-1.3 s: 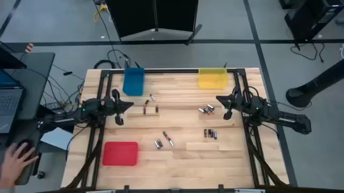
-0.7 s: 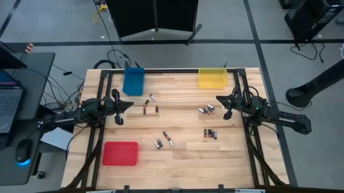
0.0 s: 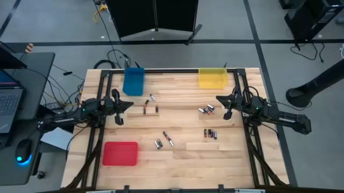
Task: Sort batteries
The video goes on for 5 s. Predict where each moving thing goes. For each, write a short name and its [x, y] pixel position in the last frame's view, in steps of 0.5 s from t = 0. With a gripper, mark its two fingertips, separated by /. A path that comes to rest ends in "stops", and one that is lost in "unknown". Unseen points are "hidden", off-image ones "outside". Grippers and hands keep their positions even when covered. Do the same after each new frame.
robot's left gripper: [134, 104]/[134, 104] [134, 104]/[134, 104] [129, 99]/[130, 100] [127, 98]/[127, 99] [135, 103]/[135, 103] [143, 101]/[143, 101] [146, 100]/[146, 101] [147, 105]/[147, 105] [148, 107]/[148, 108] [149, 114]/[148, 114] [147, 113]/[147, 114]

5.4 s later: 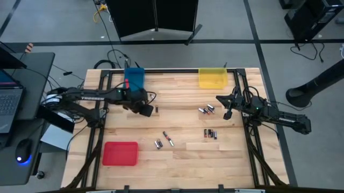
robot's left gripper: [144, 111]/[146, 112] [142, 111]/[147, 113] [143, 111]/[148, 112] [142, 111]/[147, 112] [140, 111]/[145, 112] [140, 111]/[144, 113] [140, 113]/[141, 114] [152, 115]/[153, 116] [179, 116]/[180, 118] [185, 109]/[185, 111] [184, 107]/[184, 109]

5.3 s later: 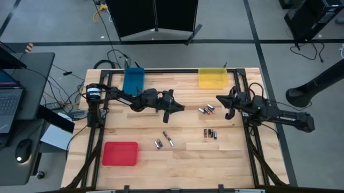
black and copper battery: [184, 107] [184, 108] [184, 108] [185, 108] [185, 109] [186, 109] [189, 100] hidden hidden hidden hidden
robot's right gripper: [215, 97]/[216, 97] [207, 105]/[207, 105] [192, 108]/[193, 105] [183, 108]/[185, 104] [184, 110]/[185, 106] [184, 110]/[184, 108] [187, 102]/[187, 100] [203, 79]/[204, 78] [209, 76]/[210, 75] [211, 79]/[212, 78] [209, 77]/[211, 75]

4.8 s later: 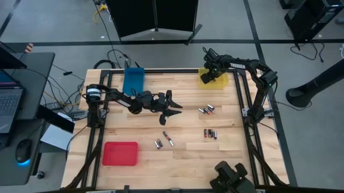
silver and black battery: [211, 107] [211, 107] [211, 107] hidden hidden hidden hidden hidden [189, 101] [186, 105] [185, 106]
robot's right gripper: [210, 78]/[212, 76] [209, 75]/[210, 74] [207, 80]/[207, 80] [205, 103]/[205, 103] [207, 106]/[208, 104] [208, 107]/[210, 104] [208, 106]/[209, 104] [199, 98]/[200, 97] [187, 103]/[187, 101] [184, 107]/[185, 105] [184, 107]/[184, 105]

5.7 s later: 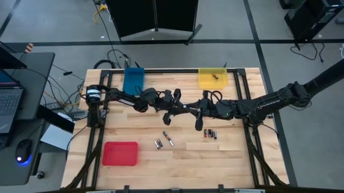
silver and black battery: [185, 107] [185, 110] hidden hidden hidden hidden hidden hidden hidden hidden [133, 159]
robot's left gripper: [189, 110]/[189, 112] [187, 112]/[186, 114] [160, 121]/[160, 123] [136, 140]/[136, 142] [122, 152]/[122, 154] [121, 150]/[122, 152] [121, 150]/[121, 152] [121, 150]/[121, 154] [120, 151]/[121, 154] [138, 148]/[138, 148] [158, 136]/[158, 137]
robot's right gripper: [183, 108]/[184, 105] [187, 106]/[189, 99] [190, 100]/[190, 100] [186, 101]/[186, 100] [185, 100]/[185, 100] [185, 100]/[185, 100] [185, 100]/[185, 100] [185, 100]/[185, 100] [185, 101]/[185, 101] [192, 108]/[192, 108] [207, 122]/[207, 120]

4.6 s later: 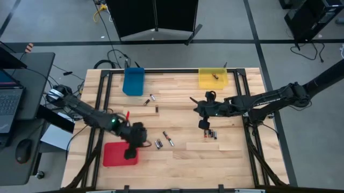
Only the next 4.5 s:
robot's left gripper: [144, 146]/[144, 146] [159, 135]/[159, 135] stops
robot's right gripper: [194, 111]/[194, 111] [209, 126]/[209, 122] [212, 139]/[213, 128] [212, 140]/[213, 129] [212, 140]/[212, 129] [214, 137]/[214, 136] [213, 141]/[214, 132] [212, 142]/[212, 128] stops

